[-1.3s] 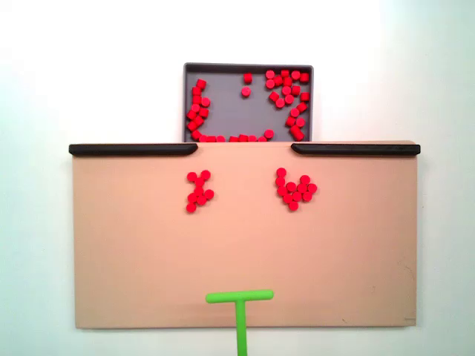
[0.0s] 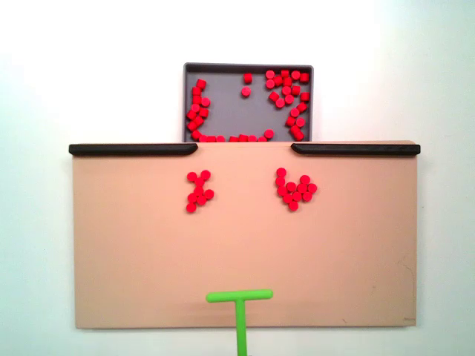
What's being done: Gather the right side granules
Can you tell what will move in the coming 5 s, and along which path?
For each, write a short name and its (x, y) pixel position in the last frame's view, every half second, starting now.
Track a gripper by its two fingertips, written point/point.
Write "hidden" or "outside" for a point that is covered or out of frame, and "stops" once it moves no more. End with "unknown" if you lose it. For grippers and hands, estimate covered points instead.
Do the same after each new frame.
cluster of red granules: (295, 190) (295, 190) (295, 190) (295, 190) (295, 190) (295, 190) (295, 190) (294, 190) (294, 189) (285, 188) (268, 185)
green T-shaped pusher tool: (240, 320) (241, 320) (244, 320) (246, 320) (284, 297) (323, 274) (353, 252) (346, 233) (339, 213) (326, 200) (305, 193)
black robot gripper: outside outside outside outside outside outside (396, 253)/(387, 278) (390, 232)/(382, 257) (383, 212)/(377, 237) (370, 196)/(365, 221) (348, 187)/(345, 212)

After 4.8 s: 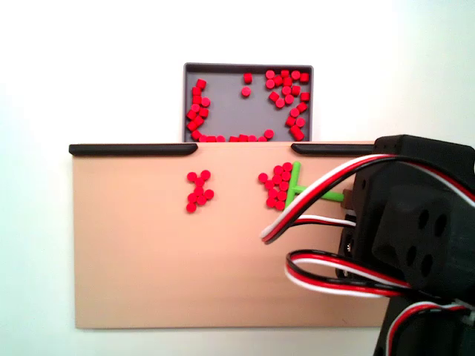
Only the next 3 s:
cluster of red granules: (278, 186) (257, 184) (252, 184) stops
green T-shaped pusher tool: (315, 194) (294, 192) (295, 198) (312, 231) (284, 260) (257, 289) (241, 306)
black robot gripper: (359, 189)/(355, 214) (336, 184)/(334, 210) (337, 195)/(332, 219) (352, 250)/(337, 269) (314, 290)/(294, 301) (275, 330)/(251, 333) (252, 354)/(225, 352)

